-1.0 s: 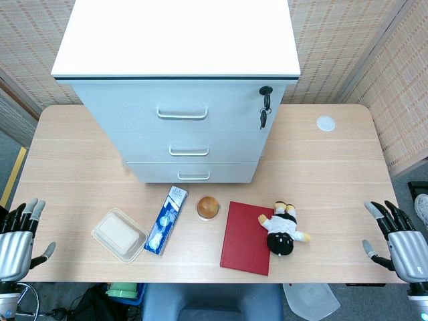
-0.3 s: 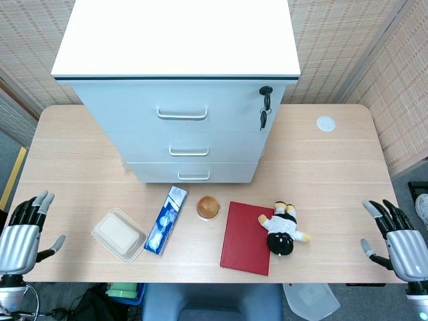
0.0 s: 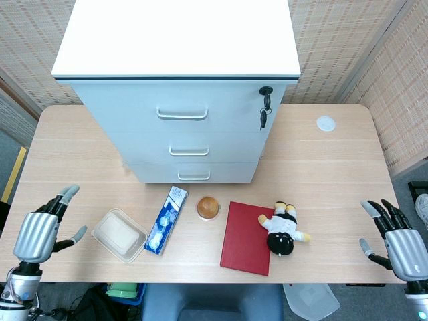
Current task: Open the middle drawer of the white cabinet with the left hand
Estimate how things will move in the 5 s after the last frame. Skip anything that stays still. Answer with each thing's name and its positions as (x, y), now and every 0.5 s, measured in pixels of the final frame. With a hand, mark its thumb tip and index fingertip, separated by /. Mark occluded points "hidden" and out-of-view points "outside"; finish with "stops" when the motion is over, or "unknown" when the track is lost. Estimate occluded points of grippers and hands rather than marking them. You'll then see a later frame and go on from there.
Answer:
white middle drawer: (188, 147) (188, 147) (188, 147) (188, 147) (188, 147) (188, 148) (188, 153) (187, 158) (187, 161) (187, 165) (186, 169)
left robot hand: (86, 227)/(78, 187) (120, 206)/(127, 190) (154, 193)/(165, 173) (168, 178)/(179, 159) (176, 170)/(188, 152) (178, 169)/(188, 154) (176, 177)/(185, 164) (169, 184)/(180, 171) (168, 192)/(179, 180) (167, 199)/(177, 188) (165, 208)/(176, 197)

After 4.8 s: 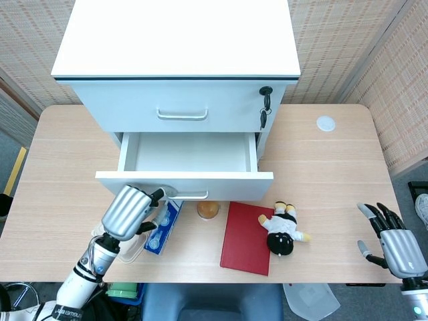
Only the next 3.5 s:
left robot hand: (166, 203)/(176, 194) (165, 214)/(175, 203) (160, 218)/(169, 207) (138, 218)/(143, 212) (106, 221)/(109, 219) (79, 229)/(83, 227) (62, 236)/(64, 228) (64, 244)/(61, 207)

